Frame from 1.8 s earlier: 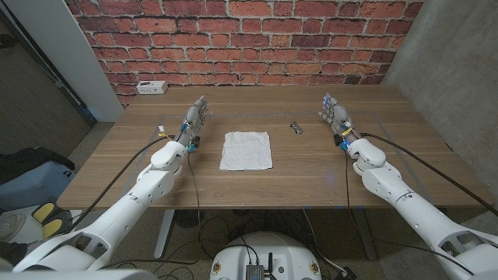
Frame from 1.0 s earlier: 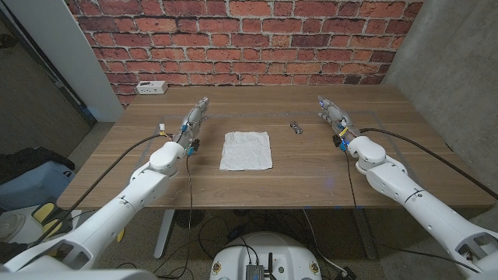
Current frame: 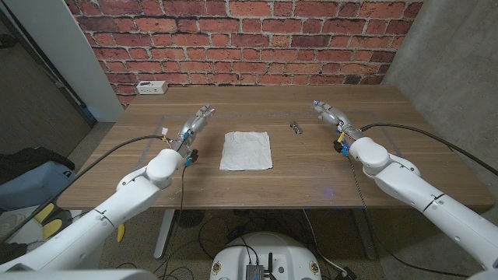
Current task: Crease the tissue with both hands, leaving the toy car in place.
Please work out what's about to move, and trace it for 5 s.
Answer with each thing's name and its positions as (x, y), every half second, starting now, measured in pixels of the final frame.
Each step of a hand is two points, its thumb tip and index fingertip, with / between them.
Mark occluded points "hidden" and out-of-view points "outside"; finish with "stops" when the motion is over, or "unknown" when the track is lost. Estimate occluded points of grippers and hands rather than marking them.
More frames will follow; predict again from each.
left hand: (214, 110)/(209, 106) (215, 116)/(209, 110) (216, 121)/(210, 116) (216, 128)/(210, 122) (217, 135)/(210, 129) (218, 143)/(210, 135) (221, 152)/(214, 142) (221, 158)/(216, 149) (218, 163)/(215, 152) (215, 165)/(216, 153) (215, 166)/(217, 154)
right hand: (317, 115)/(314, 103) (310, 112)/(311, 104) (303, 116)/(307, 108) (298, 122)/(304, 114) (293, 129)/(298, 119) (288, 136)/(292, 125) (283, 143)/(289, 132) (279, 152)/(284, 139) (275, 159)/(278, 145) (274, 165)/(272, 149) (273, 167)/(268, 151)

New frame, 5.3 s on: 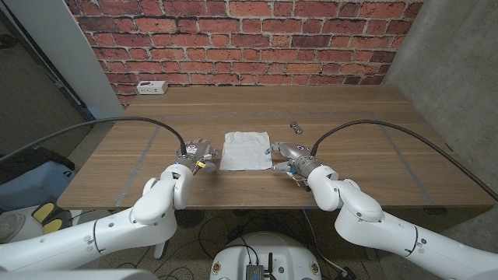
left hand: (216, 166)/(218, 155) (221, 167)/(225, 158) (225, 166)/(228, 161) (224, 166)/(227, 164) (223, 167)/(226, 164) (235, 171)/(233, 159) (233, 173)/(233, 164) (234, 171)/(234, 163) (235, 170)/(235, 162) (237, 170)/(236, 160) (239, 170)/(238, 158)
right hand: (272, 167)/(266, 152) (272, 167)/(265, 153) (269, 170)/(264, 155) (269, 171)/(263, 158) (268, 171)/(266, 162) (268, 168)/(266, 163) (266, 166)/(265, 161) (269, 162)/(269, 157) (273, 158)/(272, 154) (274, 155)/(274, 151) (274, 153)/(274, 150)

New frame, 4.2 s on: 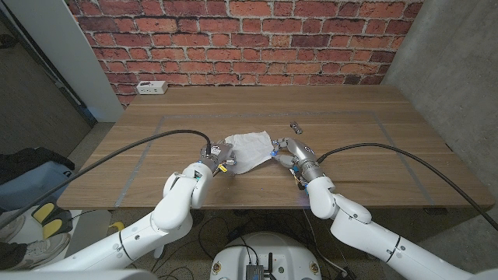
left hand: (235, 170)/(235, 162) (238, 170)/(237, 159) (240, 171)/(238, 157) (243, 171)/(240, 155) (246, 170)/(243, 153) (244, 173)/(244, 153) (245, 171)/(245, 152) (248, 169)/(248, 144) (252, 169)/(250, 140) (250, 168)/(251, 139) (246, 167)/(247, 142)
right hand: (274, 156)/(273, 152) (274, 155)/(274, 151) (274, 153)/(275, 149) (275, 151)/(275, 147) (274, 149)/(274, 145) (274, 146)/(273, 142) (273, 143)/(272, 139) stops

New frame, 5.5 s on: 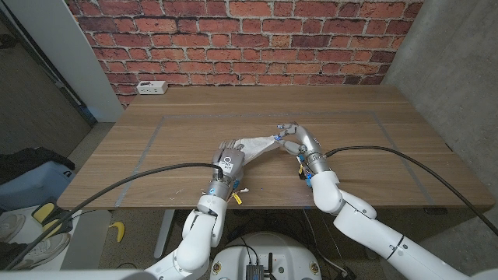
white tissue: (250, 149) (254, 151) (256, 151) (257, 149) (253, 147) (248, 146) (245, 144) (244, 142) (245, 140) stops
left hand: (242, 166)/(244, 145) (241, 165)/(244, 145) (241, 162)/(243, 151) (238, 156)/(237, 147) (233, 151)/(230, 143) (227, 148)/(224, 141) (223, 143)/(220, 137) (224, 138)/(221, 133) (227, 132)/(225, 123) (231, 130)/(232, 118) (235, 130)/(234, 115)
right hand: (278, 141)/(277, 138) (284, 143)/(283, 140) (285, 141)/(284, 136) (281, 138)/(279, 133) (276, 135)/(274, 131) (271, 133)/(268, 129) (267, 131)/(265, 128) (266, 131)/(264, 128) (267, 131)/(265, 124) (265, 130)/(264, 125) (260, 135)/(259, 131)

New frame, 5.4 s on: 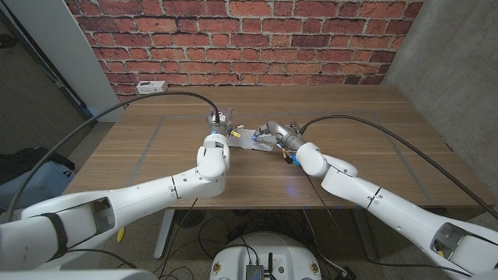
left hand: (237, 130)/(232, 110) (239, 134)/(240, 126) (241, 135)/(241, 128) (244, 136)/(243, 131) (247, 139)/(247, 136) (249, 141)/(248, 139) (252, 141)/(242, 140) stops
right hand: (255, 140)/(254, 138) (256, 140)/(254, 137) (256, 140)/(256, 133) (257, 143)/(258, 132) (259, 148)/(258, 134) (260, 149)/(258, 135) (263, 150)/(259, 136) (265, 149)/(261, 139) (264, 145)/(262, 140) (261, 140)/(258, 135) (255, 136)/(251, 131)

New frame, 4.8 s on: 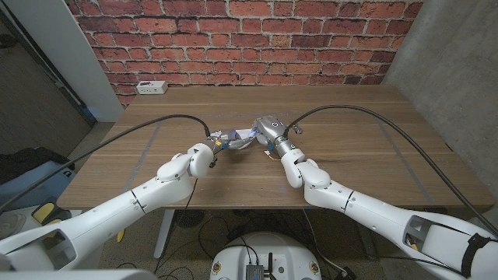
white tissue: (241, 139) (239, 139) (236, 140) (233, 140) (232, 143) (234, 144) (240, 144) (250, 143) (252, 142) (255, 141) (258, 139)
left hand: (252, 138)/(239, 138) (249, 139)/(239, 138) (246, 140)/(238, 137) (244, 141)/(238, 137) (244, 131)/(237, 128) (241, 124)/(236, 121) (238, 123)/(238, 118) (242, 126)/(236, 124) (243, 136)/(238, 133) (243, 146)/(241, 141) (246, 154)/(244, 148)
right hand: (257, 136)/(253, 132) (253, 135)/(249, 130) (249, 134)/(245, 129) (245, 132)/(240, 127) (246, 134)/(241, 128) (249, 133)/(245, 127) (256, 131)/(254, 126) (265, 130)/(263, 124) (266, 128)/(264, 122) (266, 127)/(264, 121) (266, 124)/(263, 118)

